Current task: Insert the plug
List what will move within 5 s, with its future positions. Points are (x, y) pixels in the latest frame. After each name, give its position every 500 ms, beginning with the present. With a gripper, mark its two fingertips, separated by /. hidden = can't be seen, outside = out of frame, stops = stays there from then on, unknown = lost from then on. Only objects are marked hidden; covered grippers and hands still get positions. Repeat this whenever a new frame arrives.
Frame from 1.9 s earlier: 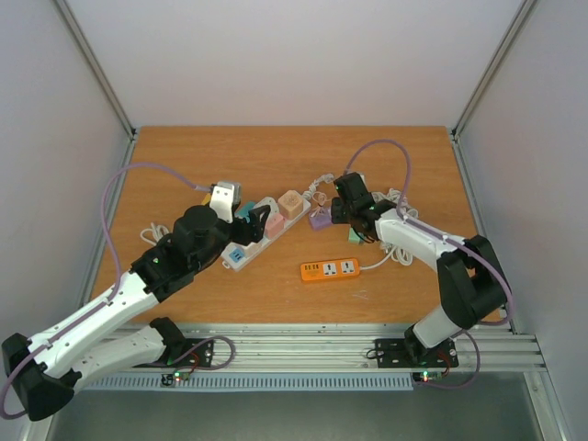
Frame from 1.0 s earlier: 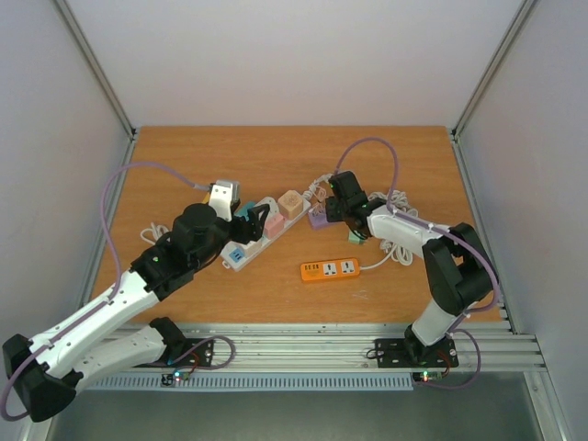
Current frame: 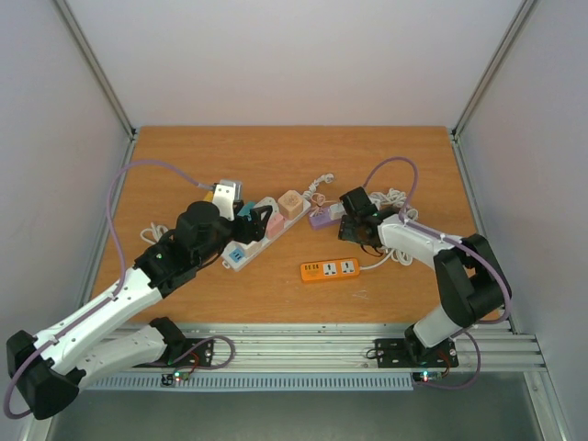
small green plug adapter: hidden hidden hidden (330, 214) (326, 214) (322, 214) (332, 225) (336, 238) hidden hidden hidden
robot's left gripper: (244, 201)/(272, 208) (244, 201)/(272, 208) (247, 202)/(277, 211) (284, 214)/(308, 230) (307, 217)/(328, 232) (322, 213)/(331, 218) (332, 224)/(338, 232) (339, 238)/(341, 248) (340, 243)/(341, 254) (337, 244)/(339, 255) (331, 225)/(342, 253)
robot's right gripper: (345, 230)/(369, 227) (348, 232)/(363, 230) (344, 219)/(359, 218) (328, 212)/(339, 217) (322, 209)/(329, 218) (319, 213)/(326, 222) (326, 210)/(349, 211) (336, 242)/(358, 227) (327, 250)/(346, 237) (329, 247)/(340, 241) (342, 230)/(354, 224)

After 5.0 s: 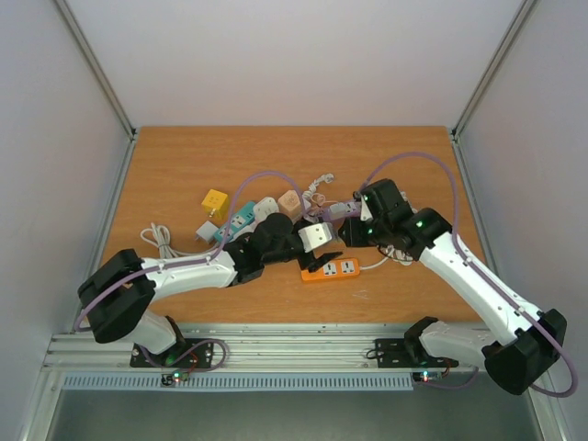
robot's left gripper: (332, 226)/(342, 254) (292, 200)/(320, 223) (266, 197)/(298, 210) (267, 200)/(298, 213) (268, 203)/(298, 216) (267, 204)/(298, 216) (267, 204)/(298, 216) (266, 204)/(297, 216) (252, 202)/(285, 210) (242, 200)/(275, 205) (205, 199)/(238, 194)
robot's right gripper: (340, 232)/(353, 226) (352, 208)/(364, 204) (346, 202)/(356, 197) (351, 199)/(360, 193) (349, 199)/(358, 194) (349, 201)/(357, 196) (347, 204)/(356, 197) (345, 206)/(362, 196) (347, 198)/(361, 192) (348, 202)/(357, 199) (346, 201)/(362, 197)

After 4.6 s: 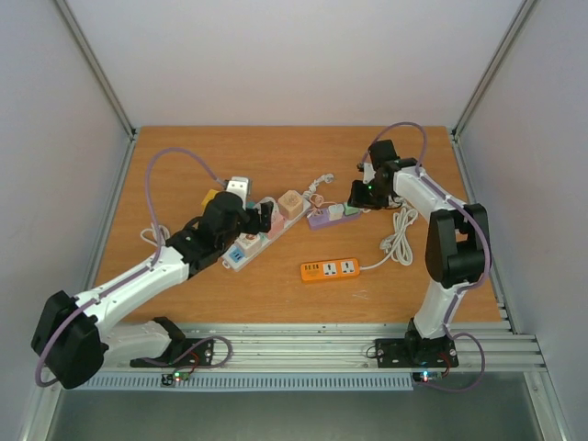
yellow cube adapter: (215, 202) hidden (215, 202) (215, 202) (215, 202) hidden (267, 191) (301, 213) (299, 220) (300, 224) (309, 225)
robot's left gripper: (238, 199)/(272, 204) (201, 201)/(234, 195) (205, 196)/(236, 192) (202, 196)/(233, 198) (205, 205)/(228, 206) (209, 188)/(229, 189) (273, 194)/(287, 203) (296, 207)/(303, 225) (297, 212)/(301, 234) (298, 215)/(301, 238) (284, 197)/(297, 231)
robot's right gripper: (349, 202)/(357, 200) (345, 197)/(363, 192) (343, 196)/(365, 189) (332, 202)/(353, 194) (327, 205)/(347, 197) (322, 206)/(340, 197) (329, 202)/(348, 192) (311, 227)/(329, 212) (299, 225)/(319, 217) (291, 227)/(309, 223) (300, 225)/(317, 219)

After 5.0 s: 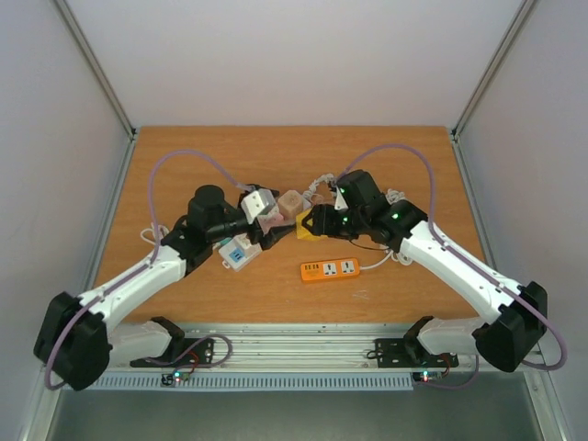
yellow cube adapter: (310, 225) (331, 250) (334, 262) (334, 265) (334, 266) (333, 266) (330, 264) (326, 252) stops
orange power strip: (330, 269) (330, 269) (330, 269) (330, 269) (330, 270) (331, 271) (330, 269) (327, 255) stops
robot's left gripper: (280, 193)/(295, 226) (213, 180)/(245, 183) (204, 183)/(237, 184) (207, 184)/(240, 186) (207, 184)/(240, 186) (201, 184)/(235, 185) (199, 184)/(234, 185) (198, 185)/(233, 186) (192, 202)/(226, 197) (184, 230)/(211, 218) (191, 236)/(212, 222)
robot's right gripper: (302, 225)/(320, 219) (328, 257)/(346, 246) (325, 265)/(342, 253) (325, 268)/(341, 256) (322, 267)/(340, 256) (321, 268)/(340, 258) (321, 268)/(340, 259) (316, 253)/(335, 244) (315, 256)/(341, 241) (310, 240)/(339, 224) (313, 251)/(340, 235)

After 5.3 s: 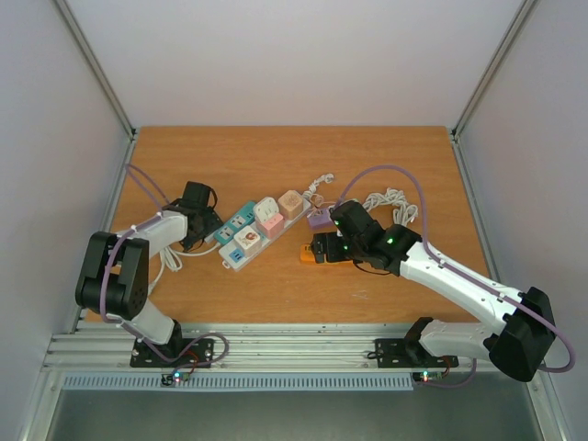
white square charger: (207, 232) (207, 232) (208, 232) (209, 231) (209, 231) (209, 231) (209, 231) (209, 231) (209, 231) (228, 213) (256, 200)
robot's left gripper: (192, 237)/(214, 223) (195, 233)/(215, 222) (189, 235)/(215, 220) (191, 235)/(214, 215) (195, 234)/(215, 217) (195, 236)/(214, 222) (196, 235)/(213, 222) (197, 235)/(216, 221) (200, 233)/(213, 223) (216, 212)/(230, 201) (246, 204)/(259, 195)
robot's right gripper: (312, 250)/(339, 234) (312, 250)/(339, 235) (312, 250)/(339, 235) (312, 250)/(339, 235) (312, 250)/(339, 235) (312, 250)/(339, 235) (312, 250)/(339, 235) (313, 250)/(339, 236) (313, 250)/(340, 236) (308, 248)/(333, 233) (291, 246)/(313, 228)

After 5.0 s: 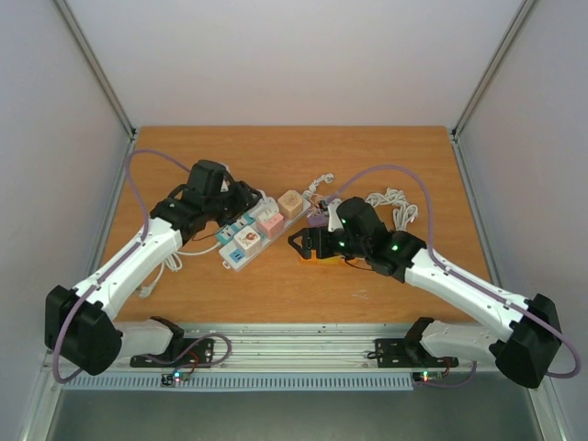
white square charger: (258, 199) (264, 206) (266, 217) (309, 215) (352, 238) hidden hidden hidden hidden hidden hidden
robot's left gripper: (248, 205)/(261, 195) (258, 220)/(269, 208) (256, 223)/(268, 207) (244, 215)/(268, 200) (226, 207)/(256, 204) (229, 210)/(258, 207) (228, 211)/(257, 207) (227, 211)/(256, 206) stops
robot's right gripper: (289, 246)/(311, 228) (261, 230)/(279, 216) (258, 218)/(265, 213) (296, 218)/(304, 212) (348, 244)/(358, 240) (346, 253)/(355, 250) (344, 254)/(353, 251) (343, 255)/(352, 252) (339, 250)/(348, 247) (337, 248)/(346, 245) (336, 252)/(352, 245)

